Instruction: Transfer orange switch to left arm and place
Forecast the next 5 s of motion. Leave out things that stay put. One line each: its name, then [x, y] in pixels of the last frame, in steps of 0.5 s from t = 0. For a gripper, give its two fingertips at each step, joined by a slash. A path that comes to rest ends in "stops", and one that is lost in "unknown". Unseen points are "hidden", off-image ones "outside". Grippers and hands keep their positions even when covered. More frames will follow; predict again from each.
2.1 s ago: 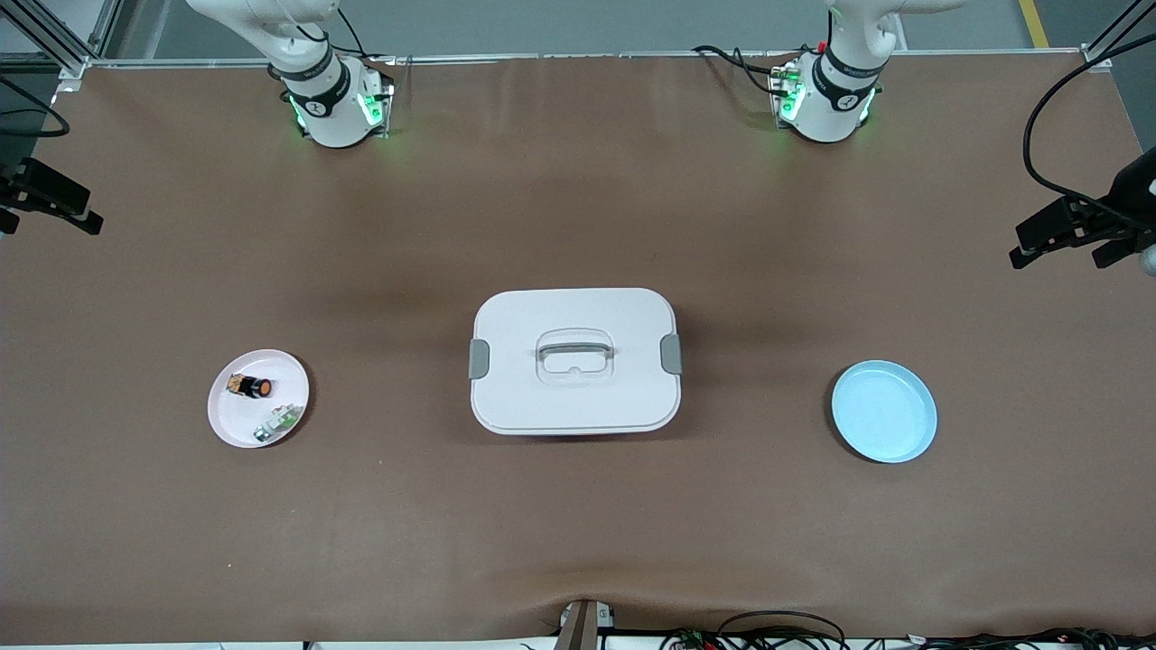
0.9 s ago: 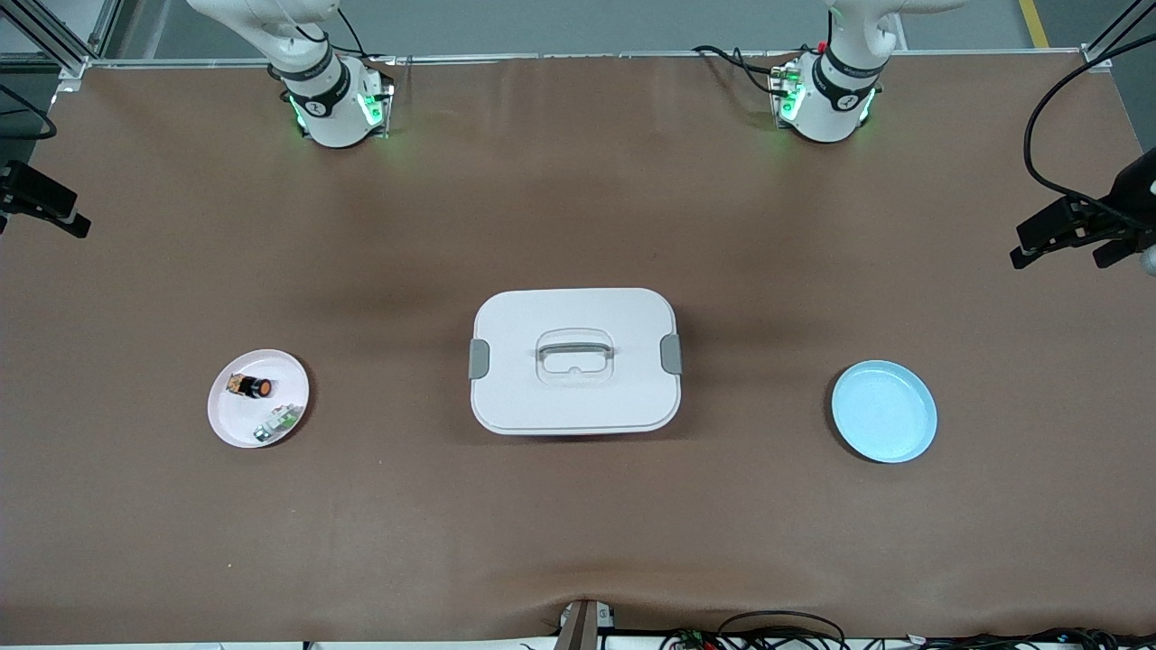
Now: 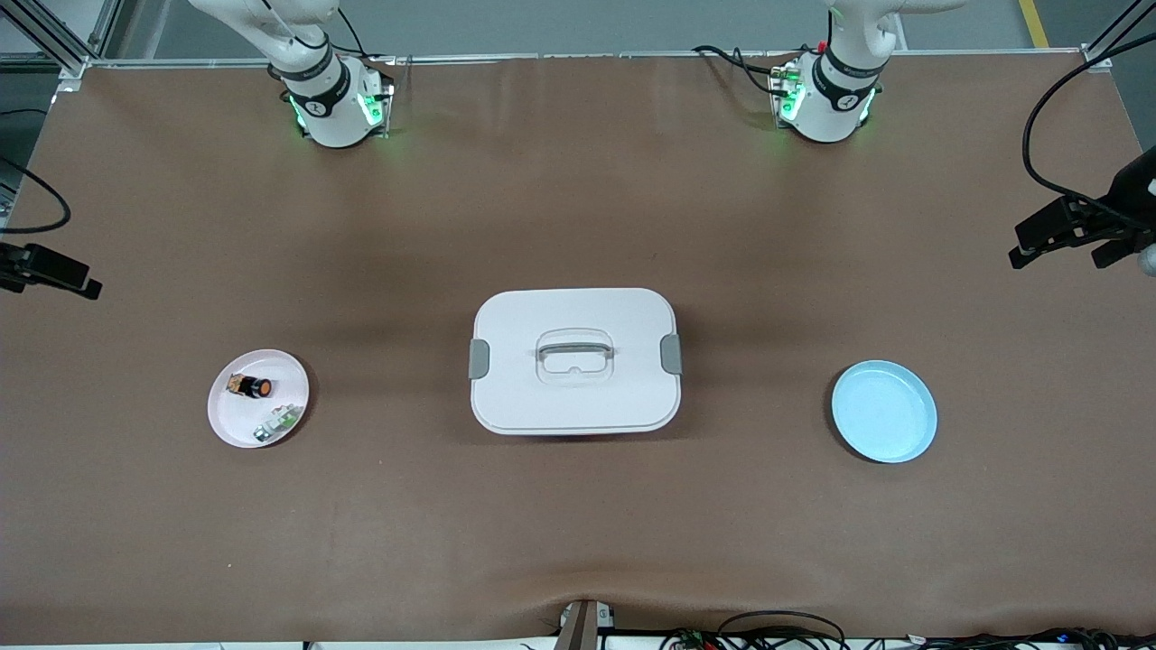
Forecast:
robot's right gripper: [24, 284]/[94, 291] [56, 310]/[120, 316] [95, 342]/[152, 350] [143, 366]/[194, 374] [180, 366]/[225, 375] [199, 374]/[242, 384] [220, 385]/[262, 393] [220, 387]/[262, 393] [225, 386]/[266, 391] stops

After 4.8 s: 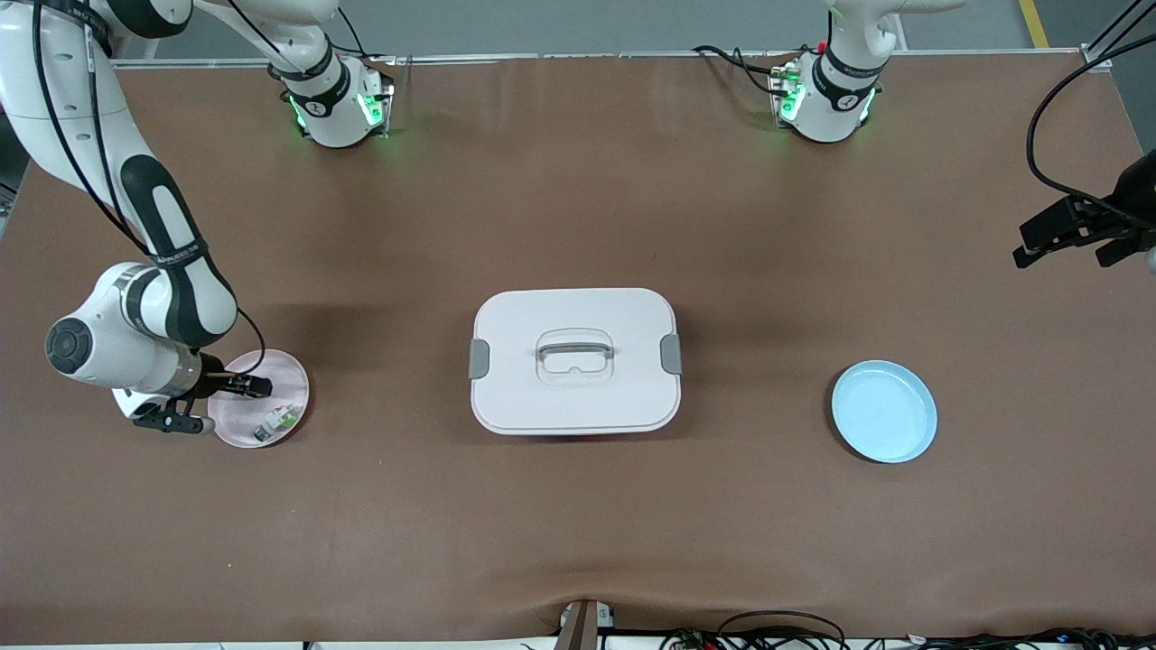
orange and black switch: [249, 386] [252, 377] [256, 369] [266, 359] [315, 347] [365, 335] [440, 321] [525, 305] [599, 290] [627, 276] [634, 274]
robot's left gripper: [1020, 262]/[1096, 261] [1020, 262]/[1097, 260] [1020, 262]/[1097, 260] [1020, 262]/[1097, 260] [1021, 262]/[1097, 260] [995, 254]/[1069, 256] [925, 234]/[982, 241] [828, 201]/[875, 212] [742, 206]/[791, 210] [679, 238]/[729, 240] [660, 252]/[709, 251]
robot's right gripper: [232, 386]/[265, 390] [234, 385]/[265, 389] [251, 369]/[278, 377] [252, 347]/[278, 367] [293, 330]/[312, 363] [350, 315]/[368, 355] [426, 298]/[442, 345] [545, 283]/[555, 333] [607, 268]/[614, 319] [632, 251]/[638, 303] [637, 254]/[642, 305]

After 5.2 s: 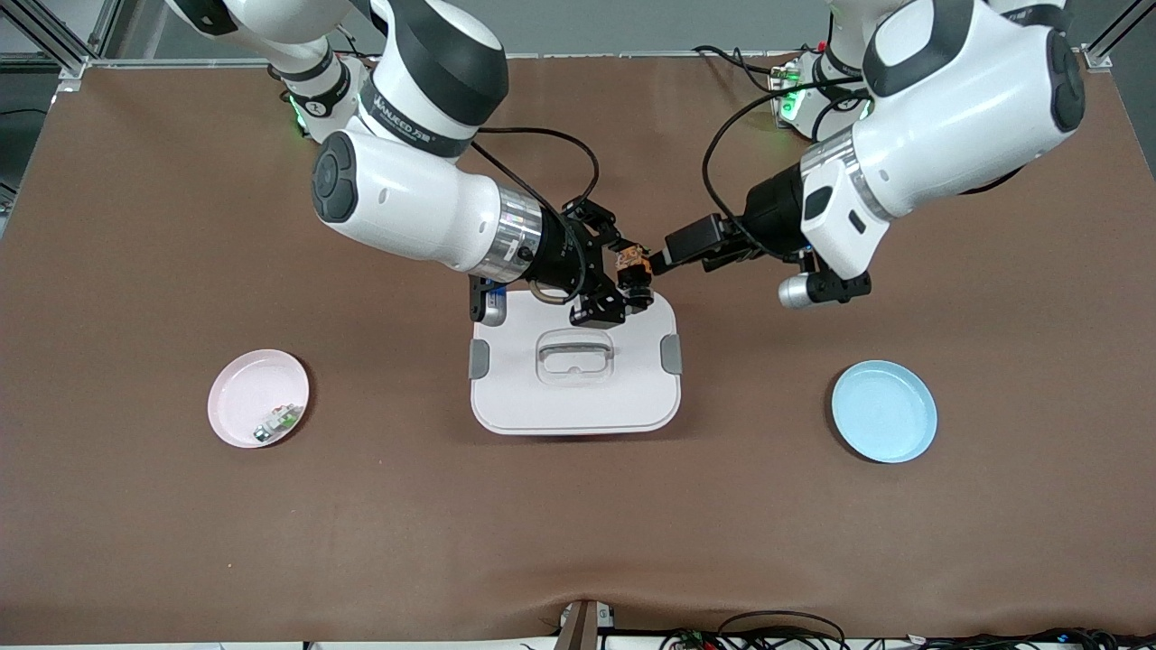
orange and black switch: [634, 274] [634, 276] [634, 278] [634, 280] [634, 281] [634, 282] [634, 283] [636, 282] [645, 276] [693, 250] [786, 241]
robot's left gripper: [653, 267]/[700, 264] [617, 270]/[665, 268] [601, 264]/[650, 264] [608, 280]/[657, 283] [616, 288]/[664, 290] [621, 291]/[659, 293] [624, 290]/[644, 292] [625, 291]/[643, 291] [627, 287]/[645, 286] [678, 254]/[697, 254] [776, 241]/[796, 242]
robot's right gripper: [637, 254]/[642, 305] [638, 256]/[643, 307] [638, 260]/[643, 311] [639, 261]/[644, 312] [640, 261]/[645, 312] [641, 261]/[645, 312] [642, 260]/[648, 310] [640, 255]/[646, 319] [639, 252]/[645, 320] [621, 250]/[636, 314] [544, 247]/[587, 289]

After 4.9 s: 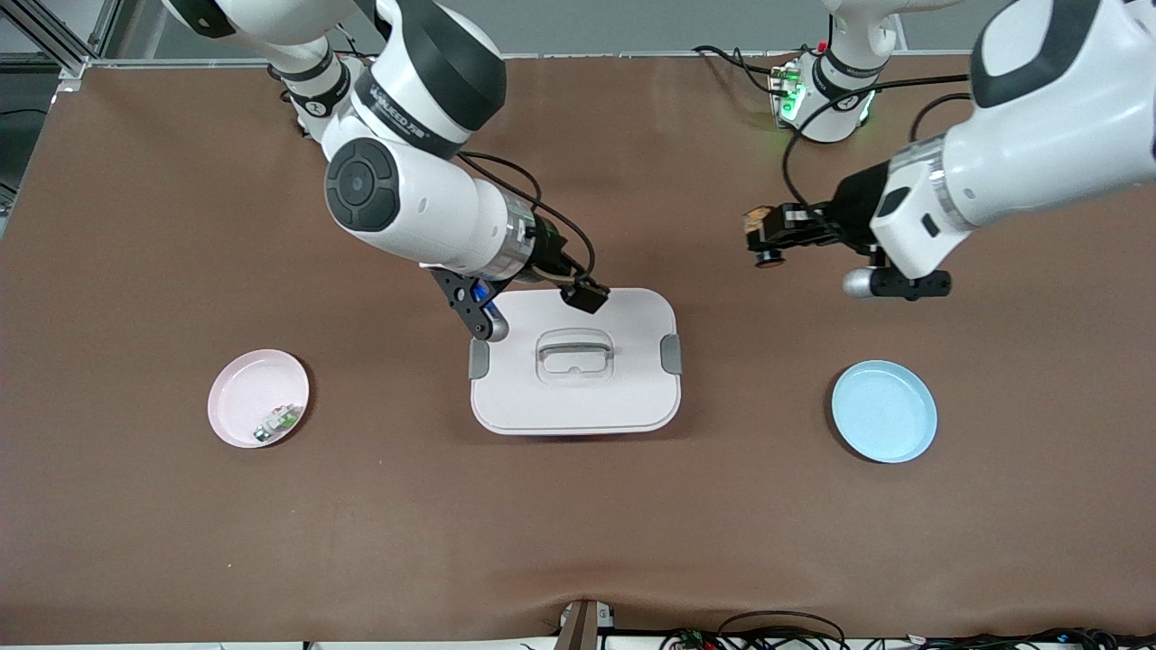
orange and black switch: [762, 237] [886, 262] [995, 287] [1006, 320] [998, 350] [947, 375] [922, 393] [901, 401] [893, 405] stops
robot's left gripper: [755, 242]/[774, 243] [879, 259]/[899, 256] [989, 301]/[1006, 292] [1014, 332]/[1024, 315] [1018, 371]/[1020, 350] [961, 389]/[960, 368] [927, 405]/[926, 386] [906, 413]/[905, 395] [898, 417]/[897, 400] stops
robot's right gripper: [561, 246]/[601, 292] [422, 264]/[480, 288] [288, 294]/[357, 301] [135, 317]/[211, 318] [64, 317]/[143, 317] [50, 299]/[127, 299] [38, 283]/[117, 285] [36, 260]/[116, 262] [42, 257]/[121, 259] [39, 257]/[119, 259] [30, 258]/[104, 261]

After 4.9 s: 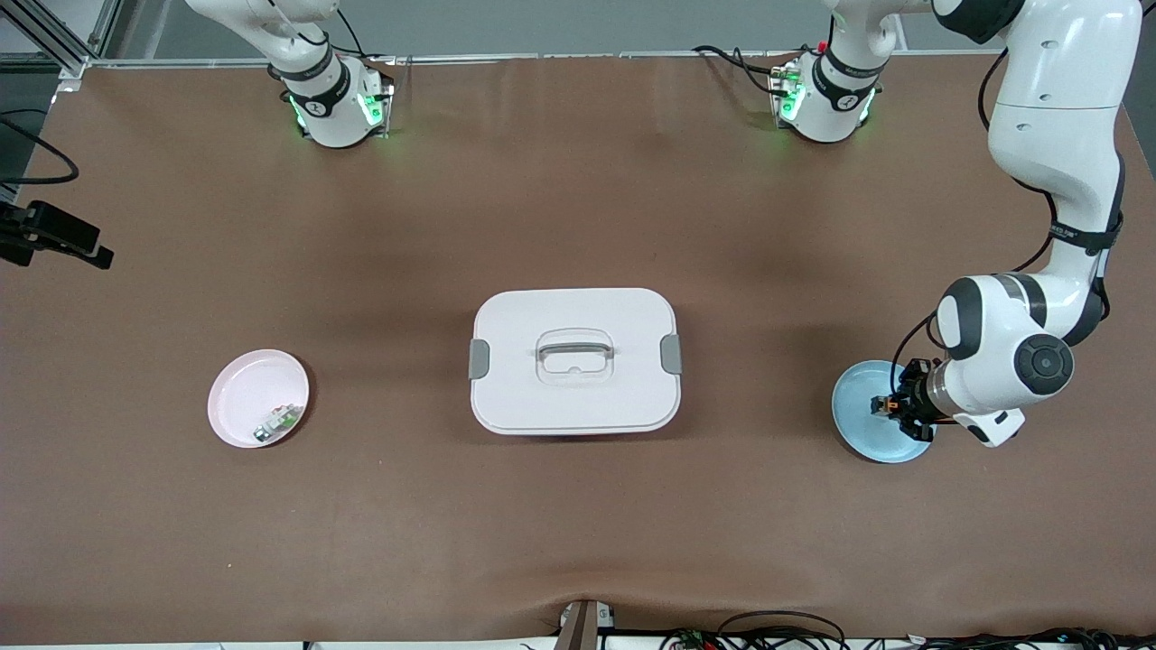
robot's left gripper: [896, 417]/[895, 400] [895, 423]/[895, 396] [906, 439]/[910, 391] [929, 405]/[960, 367] [981, 369]/[1034, 346] [1008, 339]/[1071, 322] [1030, 297]/[1105, 287] [1027, 261]/[1104, 253] [1004, 226]/[1080, 223] [1007, 218]/[1084, 217] [1019, 235]/[1099, 233]

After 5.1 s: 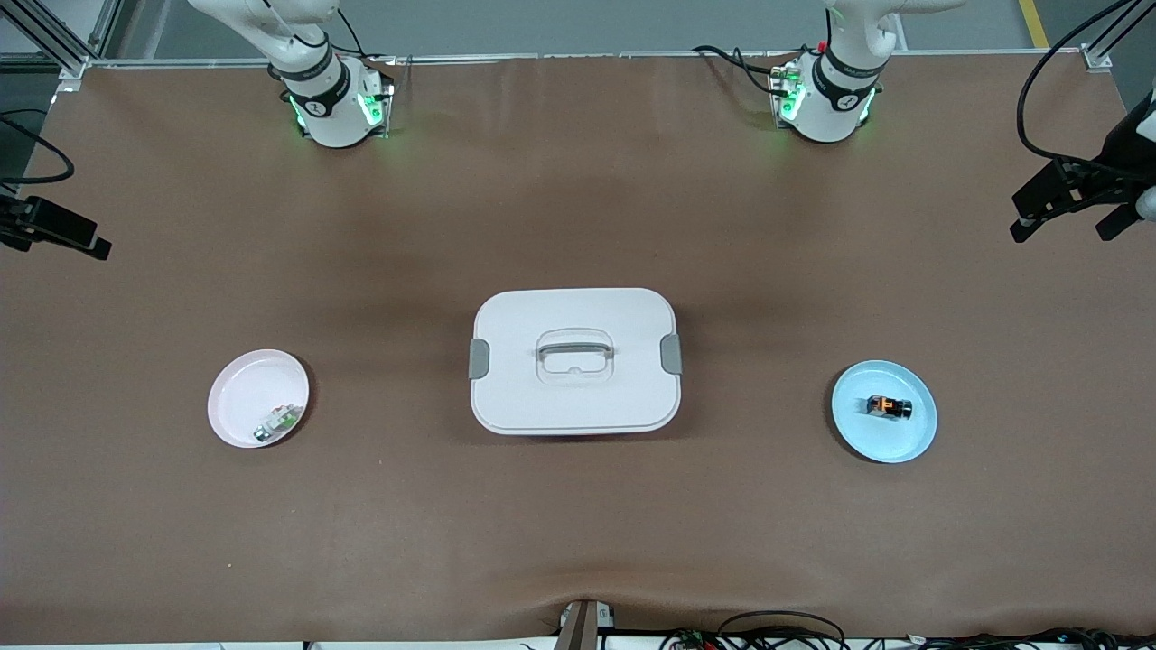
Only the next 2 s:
robot's left gripper: [1017, 238]/[1096, 236] [1012, 233]/[1091, 231] [1011, 227]/[1090, 225] [1010, 229]/[1088, 227] [1001, 217]/[1077, 215]

